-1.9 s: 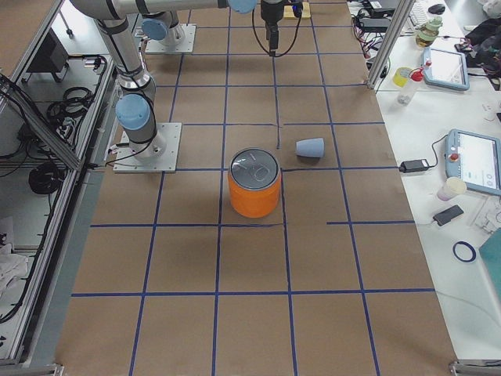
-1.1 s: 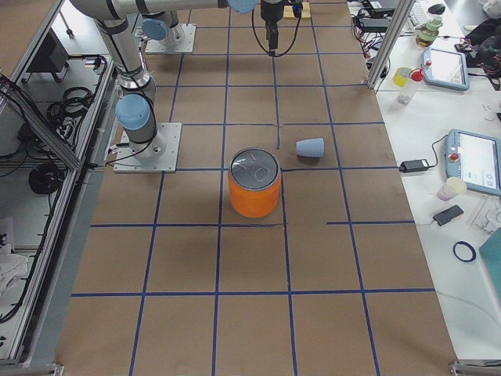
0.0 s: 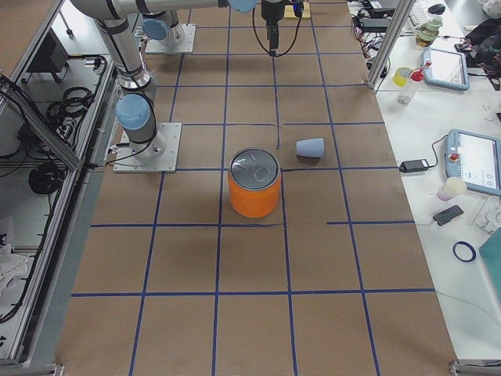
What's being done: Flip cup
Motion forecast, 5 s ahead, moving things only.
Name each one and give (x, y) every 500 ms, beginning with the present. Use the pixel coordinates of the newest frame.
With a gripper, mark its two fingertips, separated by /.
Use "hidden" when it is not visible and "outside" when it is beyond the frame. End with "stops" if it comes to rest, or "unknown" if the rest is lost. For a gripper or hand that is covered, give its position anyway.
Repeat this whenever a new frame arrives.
light blue cup: (310, 148) (310, 148) (310, 148) (310, 148) (310, 148) (310, 148) (310, 148) (309, 144) (302, 117) (295, 89) (288, 70)
robot's right gripper: (270, 41)/(272, 56) (272, 41)/(274, 56) (281, 50)/(282, 66) (299, 89)/(300, 107) (308, 124)/(309, 141) (311, 136)/(311, 153) (310, 143)/(311, 158) (311, 136)/(314, 151) (304, 101)/(312, 113) (288, 77)/(301, 84) (280, 70)/(295, 72)

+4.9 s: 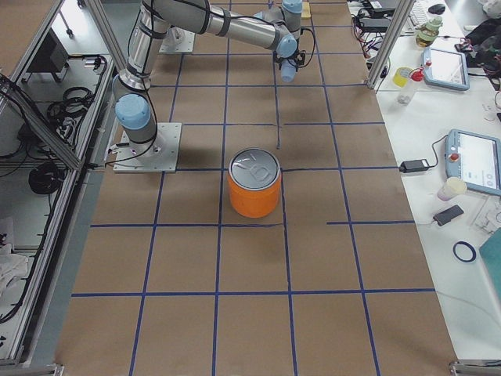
robot's left gripper: outside/(265, 1) outside/(265, 1) outside/(265, 1) outside/(265, 2) (268, 3)/(267, 11) (271, 22)/(270, 27) (276, 45)/(275, 46) (274, 57)/(274, 56) (276, 62)/(277, 61) (278, 65)/(279, 63) (280, 64)/(280, 64)
robot's right gripper: (281, 70)/(296, 72) (277, 72)/(291, 71) (273, 73)/(290, 72) (269, 64)/(288, 64) (269, 48)/(290, 50) (268, 45)/(288, 52) (272, 41)/(287, 53) (273, 39)/(280, 54) (273, 37)/(275, 53) stops

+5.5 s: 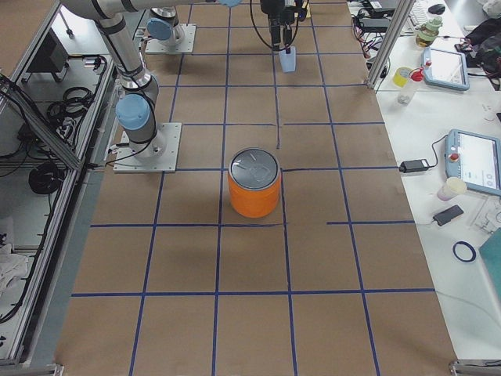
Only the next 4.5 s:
light blue cup: (288, 59) (293, 45) (299, 31) (301, 26) (301, 29) stops
robot's left gripper: (287, 56)/(287, 56) (293, 42)/(293, 43) (297, 28)/(297, 29) (299, 22)/(299, 22) (297, 26)/(297, 27) (296, 28)/(296, 30) (298, 15)/(295, 25) outside/(288, 9) outside outside

